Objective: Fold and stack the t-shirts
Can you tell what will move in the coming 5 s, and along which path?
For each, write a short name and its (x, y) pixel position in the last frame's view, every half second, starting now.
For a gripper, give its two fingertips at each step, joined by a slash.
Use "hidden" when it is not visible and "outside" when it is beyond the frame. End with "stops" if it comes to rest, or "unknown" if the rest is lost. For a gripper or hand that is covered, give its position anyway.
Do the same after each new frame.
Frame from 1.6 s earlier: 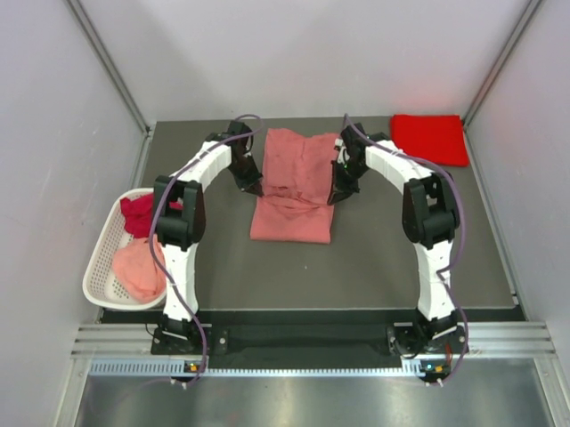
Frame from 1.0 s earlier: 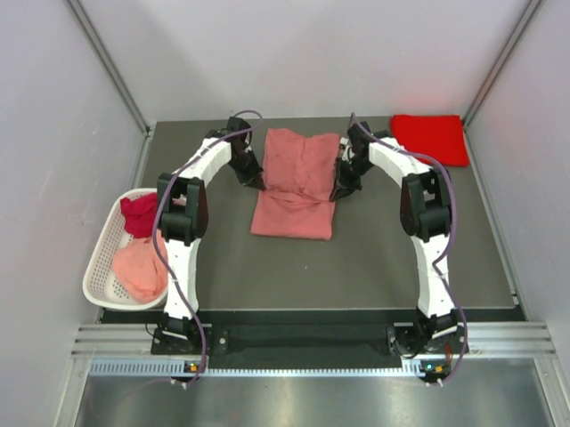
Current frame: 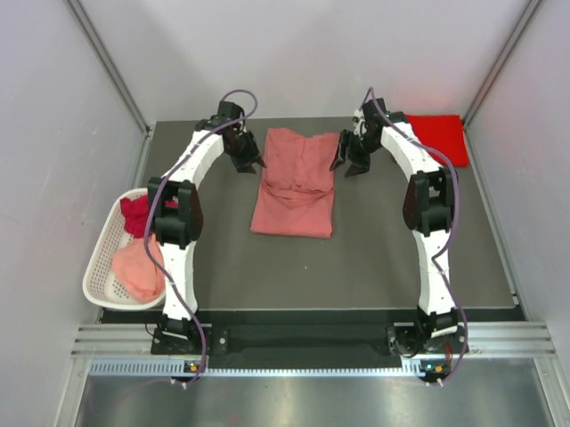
robot's left gripper: (256, 172)/(265, 167) (272, 206)/(277, 204) (269, 212)/(274, 210) (268, 215)/(273, 213) (276, 200)/(282, 197) (281, 194)/(286, 192) (280, 180)/(284, 179) (275, 199)/(280, 197) (266, 210)/(272, 208) (272, 232)/(276, 229) (251, 227)/(257, 223)
robot's right gripper: (330, 171)/(343, 177) (298, 202)/(314, 201) (299, 203)/(316, 202) (299, 183)/(315, 184) (304, 173)/(321, 174) (306, 217)/(308, 217) (314, 238)/(315, 238) (311, 228)/(311, 228) (328, 238)/(329, 238) (302, 236)/(303, 237) (337, 244)/(339, 245)

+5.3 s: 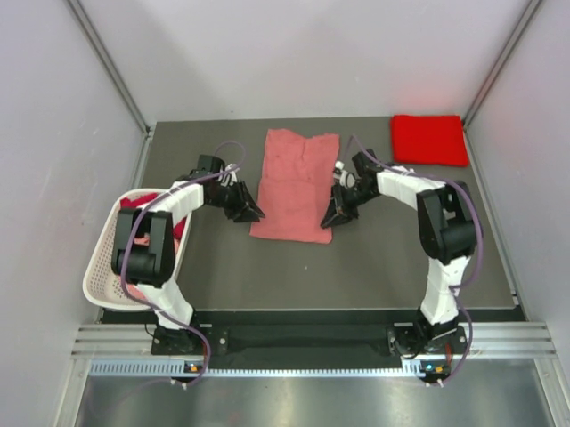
salmon pink t-shirt: (297, 187) (297, 187) (297, 187) (297, 187) (297, 187) (298, 209) (298, 247) (295, 248) (297, 232) (298, 225) (298, 223)
robot's left gripper: (260, 219)/(264, 216) (256, 223)/(261, 220) (241, 254)/(256, 243) (245, 245)/(257, 234) (257, 233)/(259, 232) (262, 259)/(262, 259) (254, 294)/(254, 294) (248, 298)/(248, 298) (254, 254)/(254, 254) (256, 215)/(256, 215) (256, 202)/(256, 202)
robot's right gripper: (321, 227)/(323, 228) (331, 221)/(334, 223) (320, 247)/(337, 253) (318, 236)/(330, 243) (324, 234)/(327, 237) (331, 259)/(331, 259) (338, 301)/(338, 301) (338, 298)/(338, 298) (343, 251)/(343, 251) (340, 216)/(340, 216) (334, 200)/(334, 200)

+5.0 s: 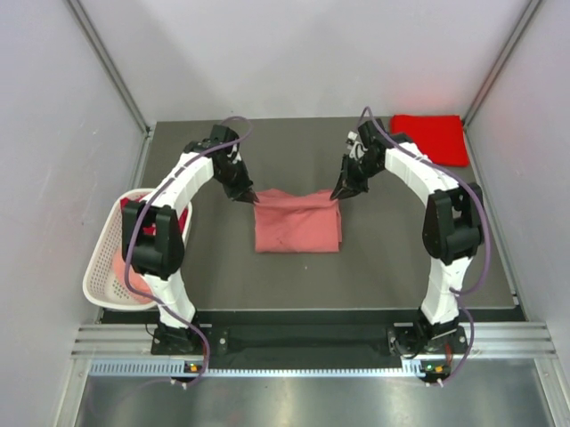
salmon pink t-shirt: (297, 222) (297, 218) (296, 213) stops
robot's left gripper: (256, 201)/(256, 201) (261, 190)/(261, 190) (249, 169)/(260, 162) (259, 179)/(273, 173) (255, 176)/(271, 174) (268, 182)/(270, 181) (262, 176)/(262, 176) (255, 191)/(260, 190) (243, 172)/(255, 168) (258, 200)/(260, 199) (256, 193)/(260, 191)
robot's right gripper: (333, 199)/(334, 199) (332, 194)/(333, 195) (340, 169)/(355, 175) (328, 176)/(348, 179) (326, 185)/(342, 186) (326, 182)/(331, 183) (322, 183)/(323, 183) (317, 178)/(319, 178) (327, 176)/(342, 177) (307, 183)/(307, 183) (324, 180)/(325, 181)

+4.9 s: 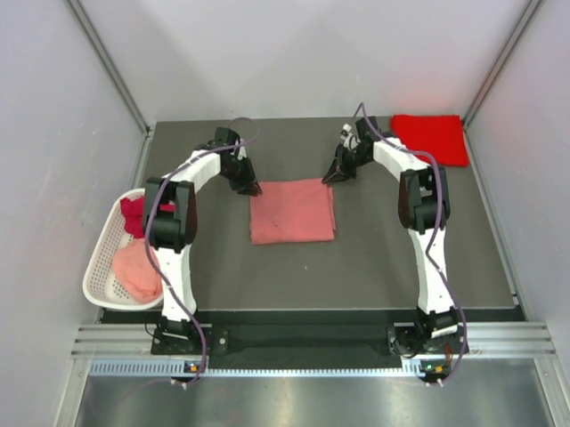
robot's left gripper: (257, 194)/(261, 192) (268, 212)/(270, 211) (260, 238)/(261, 237) (268, 208)/(269, 207) (263, 210)/(266, 209) (290, 215)/(307, 217) (322, 241)/(336, 255) (322, 236)/(328, 242) (325, 235)/(325, 235) (320, 223)/(320, 223) (318, 222)/(318, 222)
robot's right gripper: (322, 183)/(323, 183) (276, 196)/(276, 196) (293, 227)/(293, 227) (305, 237)/(305, 237) (330, 218)/(330, 218) (338, 196)/(349, 199) (355, 206)/(370, 212) (351, 209)/(365, 216) (345, 207)/(362, 217) (328, 207)/(343, 221) (317, 197)/(330, 210)

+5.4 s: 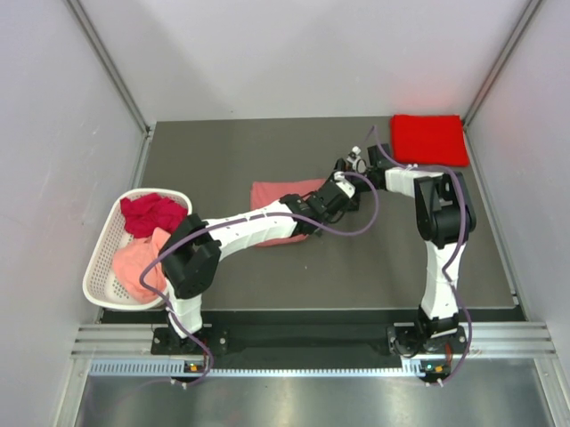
salmon pink t-shirt: (291, 212) (291, 212) (294, 212) (321, 192) (383, 142) (392, 134) (400, 127) (406, 123) (411, 121) (419, 124) (426, 129)
robot's left gripper: (312, 221)/(312, 221) (314, 219)/(314, 219) (311, 225)/(320, 232) (258, 210)/(277, 215) (245, 244)/(263, 249) (244, 244)/(262, 248) (244, 243)/(262, 247) (245, 245)/(263, 248) (246, 246)/(264, 249) (249, 245)/(267, 248) (256, 241)/(273, 244)
robot's right gripper: (316, 194)/(329, 209) (313, 190)/(324, 202) (313, 198)/(314, 198) (339, 176)/(340, 176) (390, 114)/(391, 114) (401, 105)/(401, 105) (410, 99)/(410, 99) (417, 94)/(418, 94) (427, 92)/(428, 92) (432, 95)/(433, 95) (444, 99)/(444, 99)

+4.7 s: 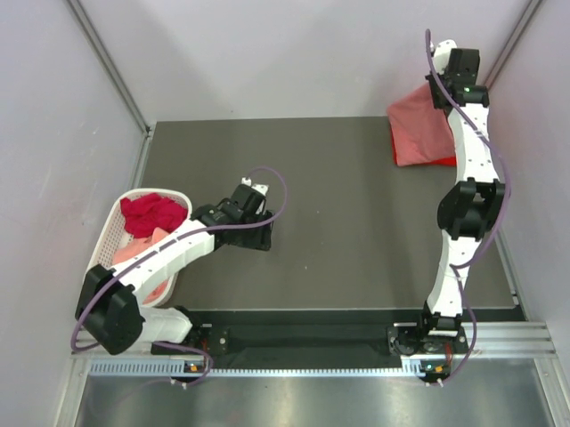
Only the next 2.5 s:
salmon pink t-shirt: (424, 127) (427, 131) (429, 134) (432, 137) (438, 140) (438, 140)
robot's left gripper: (252, 243)/(270, 246) (258, 240)/(275, 242) (263, 236)/(281, 239) (263, 235)/(280, 238) (263, 236)/(280, 239) (260, 232)/(278, 234)
robot's right gripper: (441, 98)/(441, 98) (444, 102)/(444, 102) (446, 107)/(447, 107) (450, 113)/(451, 113) (448, 121)/(474, 115) (427, 84)/(462, 76)

